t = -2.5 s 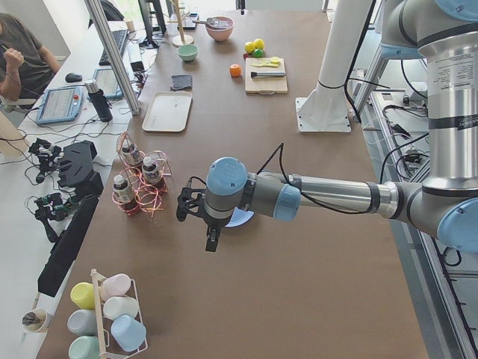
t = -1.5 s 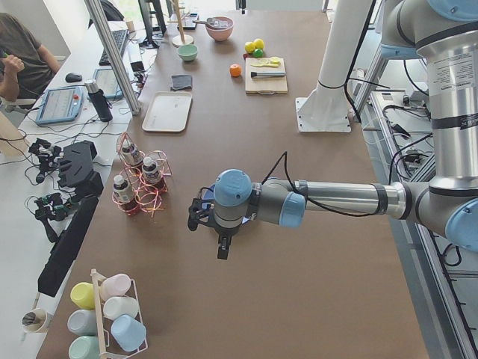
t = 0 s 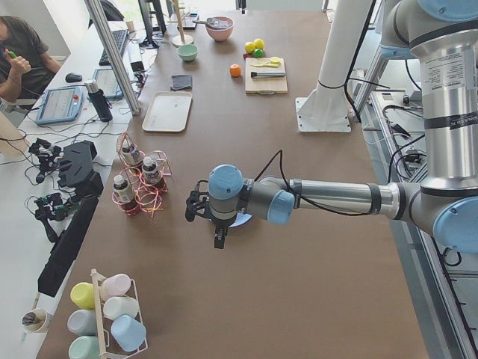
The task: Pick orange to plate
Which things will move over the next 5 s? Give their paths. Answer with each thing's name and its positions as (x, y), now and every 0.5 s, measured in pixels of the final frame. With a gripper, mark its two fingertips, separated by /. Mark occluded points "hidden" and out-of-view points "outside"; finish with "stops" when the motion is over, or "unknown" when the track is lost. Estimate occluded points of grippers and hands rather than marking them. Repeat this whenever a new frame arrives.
blue plate: (230, 203) (230, 203) (230, 203) (230, 203) (230, 203) (230, 203) (230, 203) (228, 187) (222, 151) (224, 128) (234, 120)
robot's left gripper: (220, 243)/(225, 218) (218, 241)/(224, 216) (220, 243)/(226, 219) (221, 239)/(226, 215) (220, 233)/(223, 212) (223, 236)/(226, 218) (227, 235)/(229, 220) (227, 223)/(227, 221) (219, 178)/(219, 177) (233, 136)/(233, 135) (250, 125)/(250, 124)
robot's right gripper: (243, 15)/(240, 9) (244, 15)/(241, 10) (246, 16)/(243, 11) (247, 16)/(244, 11) (248, 17)/(244, 12) (248, 18)/(245, 14) (248, 19)/(245, 15) (248, 19)/(245, 15) (239, 25)/(237, 21) (232, 38)/(231, 35) (230, 51)/(230, 46)

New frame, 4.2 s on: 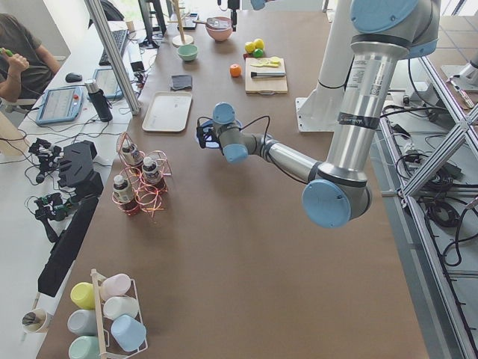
blue plate: (220, 132) (229, 124) (239, 116) (249, 108) stops
orange: (235, 70) (235, 70) (235, 70) (235, 70) (235, 70) (235, 70) hidden hidden hidden hidden (247, 106)
robot's left gripper: (222, 151)/(222, 150) (243, 130)/(243, 129) (254, 123)/(254, 122) (255, 123)/(253, 118) (257, 127)/(252, 112) (256, 126)/(251, 111) (244, 125)/(238, 110) (234, 144)/(230, 128) (233, 149)/(230, 133) (233, 149)/(229, 133) (228, 151)/(225, 134)
robot's right gripper: (234, 32)/(233, 28) (230, 45)/(230, 41) (231, 57)/(230, 52) (235, 69)/(234, 62) (235, 73)/(233, 65) (234, 75)/(232, 69) (231, 77)/(230, 71) (239, 102)/(239, 95) (241, 110)/(242, 103) (244, 110)/(244, 101) (240, 91)/(240, 83)

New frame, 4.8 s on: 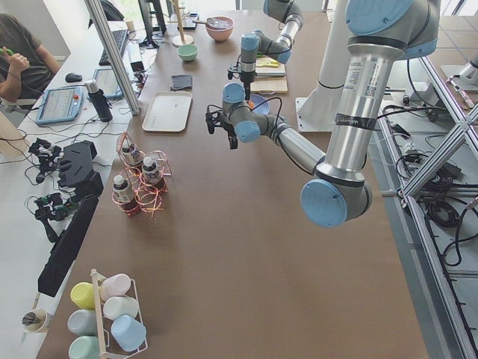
robot's left gripper: (232, 149)/(229, 132) (219, 164)/(219, 147) (210, 205)/(214, 183) (225, 247)/(229, 221) (233, 254)/(235, 228) (232, 253)/(235, 227) (233, 254)/(236, 227) stops
robot's right gripper: (245, 104)/(244, 96) (232, 66)/(231, 59) (232, 36)/(228, 29) (239, 20)/(234, 15) (241, 16)/(237, 10) (241, 15)/(237, 10) (241, 15)/(237, 10) (241, 15)/(237, 10) (242, 16)/(238, 10) (243, 18)/(239, 12) (241, 12)/(237, 7)

